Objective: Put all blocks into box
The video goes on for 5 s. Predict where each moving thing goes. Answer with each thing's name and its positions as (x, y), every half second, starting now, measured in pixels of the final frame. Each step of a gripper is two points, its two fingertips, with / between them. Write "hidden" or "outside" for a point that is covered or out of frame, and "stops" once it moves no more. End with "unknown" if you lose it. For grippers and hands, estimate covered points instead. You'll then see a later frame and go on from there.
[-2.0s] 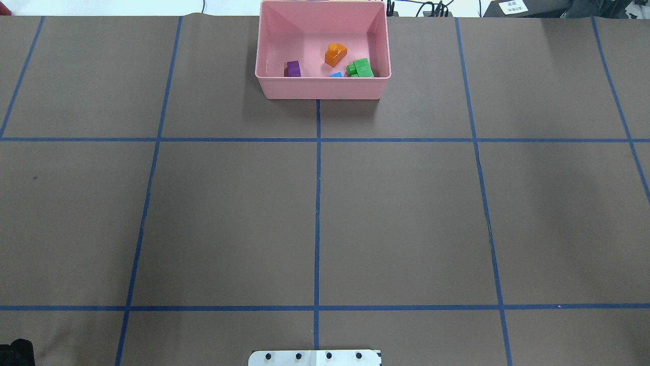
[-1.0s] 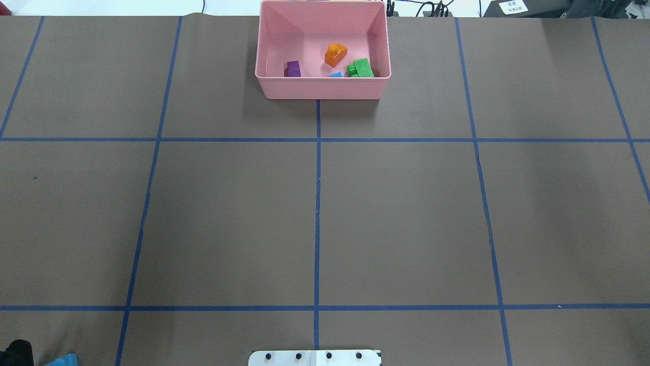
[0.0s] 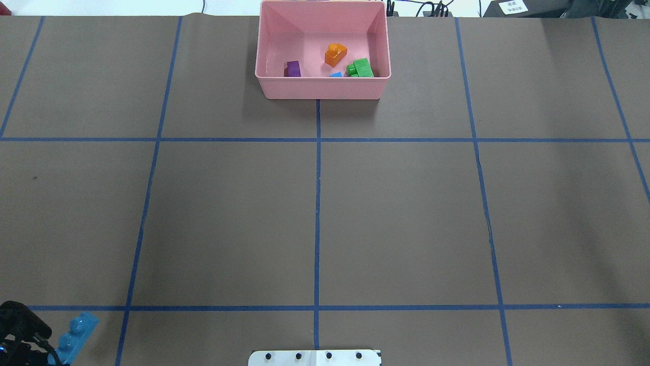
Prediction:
long blue block: (73, 342) (100, 319) (122, 266) (175, 199) (224, 141) (270, 85) (299, 49) (309, 38) (329, 62) stops
robot's left gripper: (53, 358)/outside (89, 338)/(101, 345) (105, 284)/(119, 287) (167, 217)/(182, 217) (231, 148)/(246, 147) (277, 78)/(292, 76) (297, 44)/(311, 41) (298, 44)/(312, 40) (292, 45)/(327, 34) (275, 49)/(314, 40) (170, 84)/(211, 88)

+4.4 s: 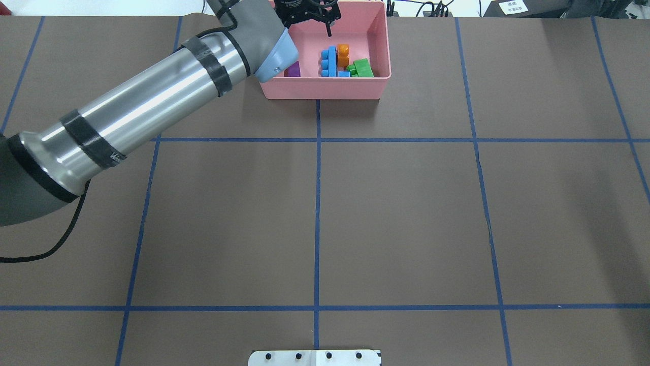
robot's left gripper: (282, 48)/(320, 38) (186, 80)/(226, 82) (60, 100)/(98, 113) outside outside outside outside stops

